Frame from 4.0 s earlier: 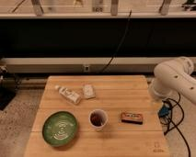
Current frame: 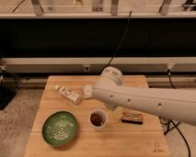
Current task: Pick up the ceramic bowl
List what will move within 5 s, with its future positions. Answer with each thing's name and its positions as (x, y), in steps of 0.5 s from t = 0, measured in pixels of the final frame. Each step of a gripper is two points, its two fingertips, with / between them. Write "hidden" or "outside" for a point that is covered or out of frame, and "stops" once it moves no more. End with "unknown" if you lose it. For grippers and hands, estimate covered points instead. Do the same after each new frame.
robot's right gripper: (118, 118)/(105, 98) (114, 121)/(99, 102) (108, 126)/(91, 109) (104, 132)/(87, 116) (101, 136)/(84, 121) (99, 138)/(81, 124) (98, 140)/(80, 126) (96, 137)/(84, 129) (91, 134)/(89, 132) (94, 135)/(88, 131) (93, 141)/(74, 130)

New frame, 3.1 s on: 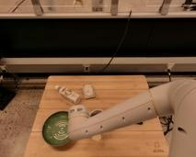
robot's right gripper: (98, 140)/(80, 126) (95, 136)/(85, 129) (91, 133)/(90, 132) (94, 136)/(85, 130) (92, 142)/(72, 131) (88, 143)/(66, 134) (87, 144)/(65, 135) (88, 143)/(66, 135) (88, 143)/(67, 135) (86, 143)/(68, 136) (81, 140)/(75, 138)

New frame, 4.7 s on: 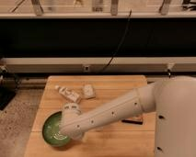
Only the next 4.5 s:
green ceramic bowl: (60, 129) (64, 131) (66, 130) (67, 129) (69, 127) (70, 126) (71, 125) (72, 124) stops
robot's right gripper: (84, 142)/(71, 137) (79, 139)/(77, 139) (81, 138)/(79, 137) (83, 136)/(80, 135) (83, 134)/(82, 133) (84, 132)/(82, 132) (84, 131)/(83, 130) (85, 130)/(83, 129) (85, 129)/(83, 128) (84, 128)/(83, 127)

